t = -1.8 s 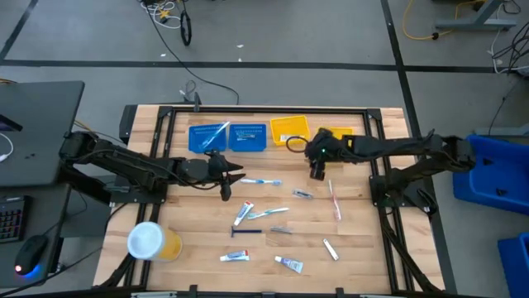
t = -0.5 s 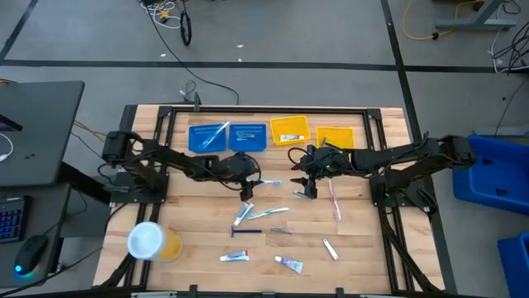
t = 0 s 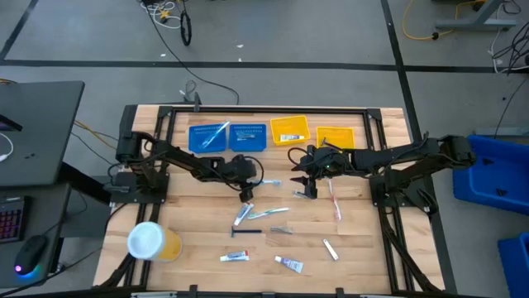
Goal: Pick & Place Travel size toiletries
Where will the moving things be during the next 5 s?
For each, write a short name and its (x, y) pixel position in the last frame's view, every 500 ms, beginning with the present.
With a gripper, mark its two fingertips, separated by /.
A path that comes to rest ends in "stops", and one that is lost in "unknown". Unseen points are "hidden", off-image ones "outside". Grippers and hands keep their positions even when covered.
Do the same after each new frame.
blue and white toothbrush: (260, 182) (258, 180) (240, 166) (213, 129) (217, 130) (214, 132) stops
robot's left gripper: (256, 176)/(258, 185) (251, 182)/(252, 183) (229, 169)/(230, 170) (207, 135)/(209, 136) (211, 133)/(212, 135) (209, 133)/(210, 135) (205, 133)/(209, 137) (220, 130)/(224, 135) (240, 167)/(242, 170) (250, 176)/(252, 179) (253, 178)/(254, 182)
robot's right gripper: (291, 179)/(292, 171) (291, 179)/(292, 171) (291, 179)/(292, 171) (291, 180)/(292, 171) (291, 180)/(292, 170) (291, 179)/(292, 171) (292, 180)/(293, 171) (290, 189)/(290, 177) (281, 207)/(280, 195) (275, 214)/(273, 202) (278, 216)/(276, 205)

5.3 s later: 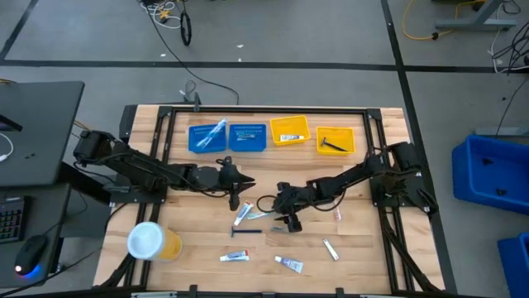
silver nail clipper: hidden hidden hidden hidden hidden hidden (264, 188) (256, 182) (256, 180) (256, 180) hidden
robot's left gripper: (255, 181)/(256, 184) (249, 182)/(250, 185) (246, 183)/(247, 186) (246, 182)/(247, 185) (247, 182)/(248, 185) (247, 185)/(248, 188) (247, 178)/(250, 187) (260, 179)/(261, 192) (262, 177)/(264, 187) (262, 177)/(263, 180) (254, 152)/(256, 155)
robot's right gripper: (276, 220)/(273, 208) (275, 218)/(272, 206) (299, 205)/(299, 191) (306, 202)/(308, 190) (306, 199)/(306, 194) (292, 195)/(292, 192) (269, 191)/(269, 188) (262, 183)/(262, 179) (261, 183)/(261, 179) (261, 182)/(261, 176) (269, 171)/(273, 160)

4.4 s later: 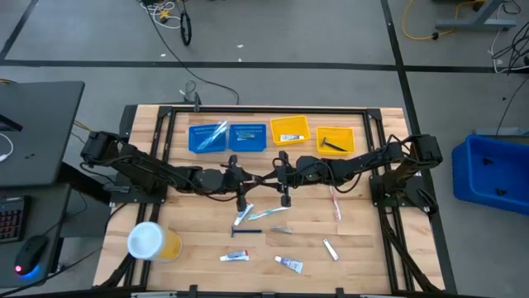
silver nail clipper: (256, 180) hidden hidden hidden hidden (246, 143) hidden (245, 144) stops
robot's left gripper: (262, 178)/(263, 181) (256, 161)/(257, 164) (248, 133)/(250, 135) (245, 137)/(246, 139) (241, 138)/(244, 143) (245, 142)/(248, 148) (256, 181)/(257, 188) (251, 199)/(253, 206) (250, 200)/(252, 207) (241, 207)/(245, 213) (234, 214)/(240, 222)
robot's right gripper: (261, 183)/(261, 178) (267, 171)/(271, 160) (269, 176)/(273, 164) (272, 176)/(275, 166) (274, 184)/(277, 174) (274, 190)/(277, 176) (275, 194)/(276, 181) (286, 199)/(287, 184) (303, 199)/(305, 184) (284, 202)/(285, 187) (282, 200)/(283, 187)

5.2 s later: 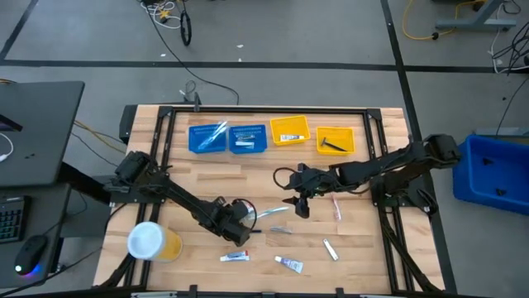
small white toothpaste tube: (244, 214) (247, 212) (254, 211) (264, 209) (265, 208) (264, 208) (265, 208) (269, 209) (271, 209) (275, 194) (284, 170)
robot's left gripper: (235, 215)/(241, 224) (237, 215)/(239, 219) (247, 208)/(248, 212) (258, 214)/(261, 217) (262, 214)/(265, 216) (263, 215)/(266, 218) (264, 216)/(267, 219) (265, 214)/(268, 216) (265, 212)/(269, 215) (266, 211)/(269, 214) (247, 184)/(250, 187)
robot's right gripper: (283, 201)/(284, 189) (279, 209)/(278, 194) (269, 214)/(265, 198) (269, 211)/(264, 200) (268, 209)/(265, 202) (268, 208)/(265, 203) (269, 207)/(268, 205) (269, 203)/(268, 201) (272, 204)/(271, 202) (277, 192)/(277, 189) (288, 171)/(289, 168)

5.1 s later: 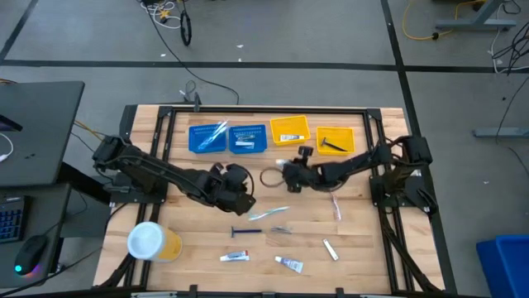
small white toothpaste tube: (286, 165) (287, 144) (288, 128) (289, 132) stops
dark blue disposable razor: (246, 232) (246, 232) (246, 232) (246, 232) (246, 232) (247, 231) (248, 231) (251, 229) (261, 225) (271, 221) (273, 220)
robot's left gripper: (244, 181)/(247, 184) (239, 174)/(242, 177) (243, 176)/(246, 179) (254, 190)/(256, 194) (252, 211)/(253, 217) (247, 224)/(248, 234) (244, 231)/(244, 237) (250, 228)/(250, 231) (263, 226)/(263, 228) (271, 221)/(271, 224) (273, 218)/(273, 221)
robot's right gripper: (288, 162)/(289, 160) (285, 130)/(286, 128) (288, 130)/(289, 128) (285, 132)/(290, 125) (275, 150)/(279, 139) (279, 212)/(277, 197) (284, 221)/(281, 207) (283, 229)/(279, 214) (280, 227)/(277, 214) (279, 226)/(277, 215) (278, 222)/(278, 219)

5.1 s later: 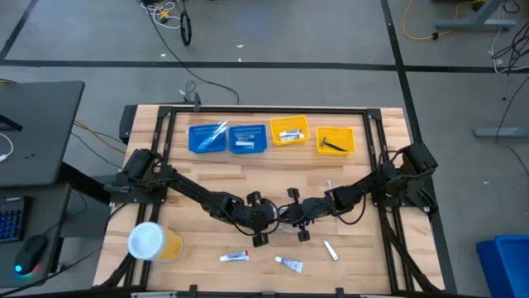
dark blue disposable razor: (274, 219) (274, 219) (274, 219) (274, 219) (296, 187) (324, 145) (330, 139) (330, 144) hidden (332, 149) (332, 149)
robot's left gripper: (273, 218)/(273, 221) (273, 218)/(273, 221) (273, 218)/(273, 221) (272, 214)/(274, 223) (263, 194)/(266, 203) (263, 191)/(266, 200) (264, 191)/(267, 200) (264, 191)/(267, 200) (264, 192)/(267, 201) (264, 200)/(266, 208) (268, 206)/(270, 214)
robot's right gripper: (278, 222)/(278, 219) (278, 221)/(278, 219) (279, 221)/(278, 219) (280, 222)/(279, 219) (301, 187)/(302, 184) (335, 146)/(336, 144) (336, 149)/(338, 147) (337, 143)/(343, 136) (310, 148)/(315, 140) (297, 189)/(298, 182) (302, 203)/(302, 196)

